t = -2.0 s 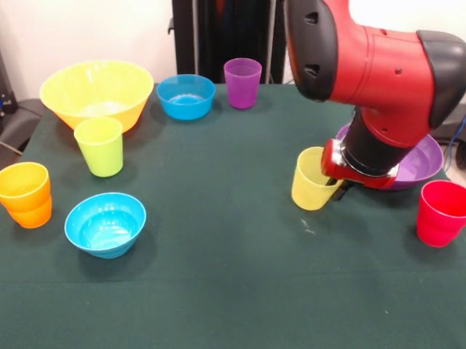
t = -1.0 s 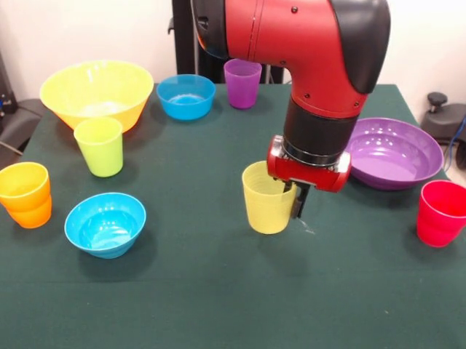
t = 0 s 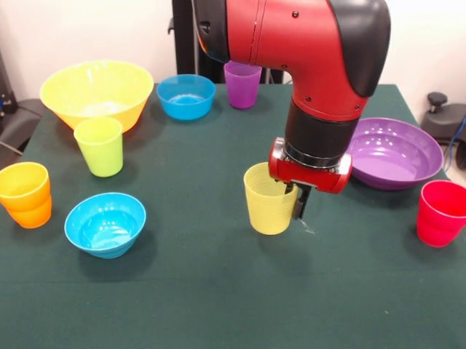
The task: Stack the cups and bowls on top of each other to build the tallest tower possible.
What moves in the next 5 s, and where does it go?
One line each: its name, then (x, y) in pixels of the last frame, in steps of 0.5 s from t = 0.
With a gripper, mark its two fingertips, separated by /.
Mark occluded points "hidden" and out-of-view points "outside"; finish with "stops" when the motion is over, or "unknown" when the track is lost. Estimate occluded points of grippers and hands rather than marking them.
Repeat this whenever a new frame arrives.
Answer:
yellow cup: (271, 198) (271, 203) (269, 205) (269, 206) (269, 206) (269, 206) (271, 208) (271, 208) (274, 210) stops
gripper: (293, 218)/(293, 218) (293, 222)/(293, 222) (290, 224)/(290, 224) (290, 225)/(290, 225) (290, 225)/(290, 225) (290, 225)/(290, 225) (303, 229)/(279, 222) (305, 230)/(279, 223) (321, 223)/(292, 217) (320, 190)/(288, 183) (310, 154)/(274, 146)

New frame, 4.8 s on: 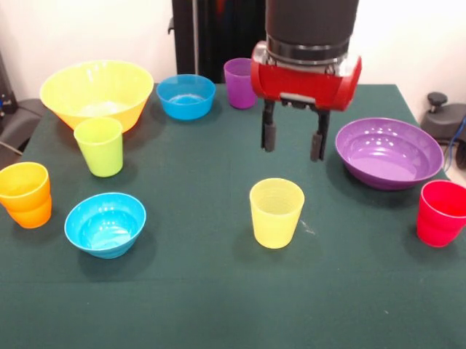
gripper: (313, 162)/(278, 154) (303, 156)/(267, 148) (255, 204)/(222, 196) (219, 220)/(189, 212) (212, 226)/(184, 219) (219, 225)/(190, 218) (213, 245)/(182, 238) (209, 256)/(177, 249) (172, 250)/(142, 244) (126, 242)/(96, 234) (111, 236)/(82, 228)

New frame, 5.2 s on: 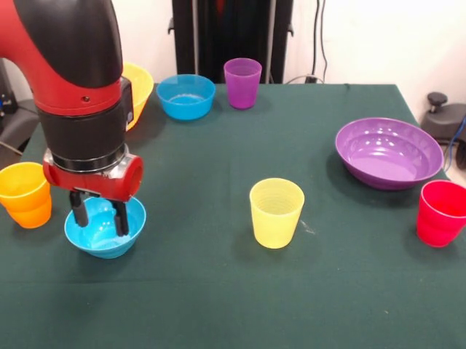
glossy light blue bowl: (106, 225) (106, 225) (106, 225) (107, 224) (111, 221) (110, 222) (107, 222) (99, 223) (100, 225) (113, 228) (136, 224)
gripper: (121, 235)/(92, 228) (142, 227)/(115, 221) (153, 227)/(127, 222) (168, 229)/(143, 224) (174, 230)/(149, 225) (174, 231)/(148, 226) (161, 229)/(146, 226) (137, 232)/(136, 232) (136, 233)/(136, 233) (150, 228)/(150, 228) (176, 224)/(176, 224)

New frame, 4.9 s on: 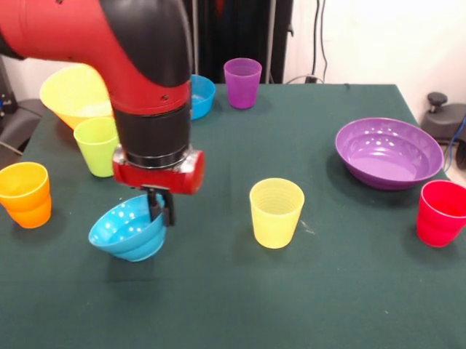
glossy light blue bowl: (128, 228) (170, 212) (196, 166) (197, 142) (200, 143) (217, 146) (246, 149) (264, 162) (264, 179) (260, 174) (264, 161)
gripper: (165, 226)/(165, 226) (207, 212)/(207, 212) (237, 176)/(237, 176) (237, 143)/(237, 143) (238, 146)/(238, 146) (257, 147)/(257, 147) (290, 148)/(290, 148) (310, 164)/(310, 164) (308, 184)/(308, 184) (301, 184)/(301, 184) (300, 169)/(300, 169)

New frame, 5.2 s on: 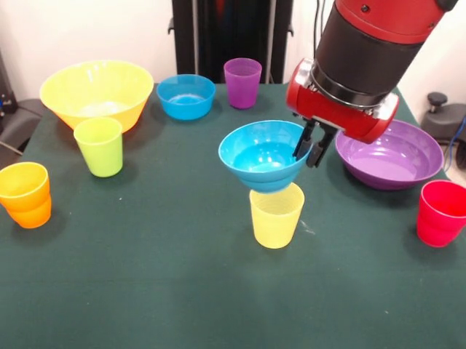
glossy light blue bowl: (266, 155) (277, 156) (274, 154) (271, 156) (278, 164) (278, 170) (266, 175) (262, 183) (264, 182) (268, 174) (270, 167)
gripper: (307, 164)/(307, 164) (321, 161)/(321, 161) (317, 158)/(317, 158) (312, 161)/(312, 161) (319, 169)/(319, 169) (319, 175)/(319, 175) (305, 181)/(305, 181) (297, 194)/(297, 194) (299, 194)/(299, 194) (305, 180)/(305, 180) (306, 176)/(306, 176)

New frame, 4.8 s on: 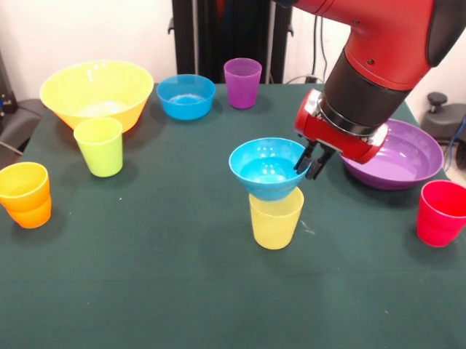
glossy light blue bowl: (269, 168) (271, 167) (272, 171) (275, 184) (277, 186) (277, 185) (277, 183) (276, 182) (275, 179) (273, 181) (275, 184)
gripper: (306, 177)/(306, 177) (307, 175)/(307, 175) (310, 179)/(310, 179) (315, 190)/(315, 190) (316, 191)/(316, 191) (316, 190)/(316, 190) (315, 188)/(315, 188) (314, 187)/(314, 187) (311, 185)/(311, 185) (308, 187)/(308, 187) (312, 191)/(312, 191)

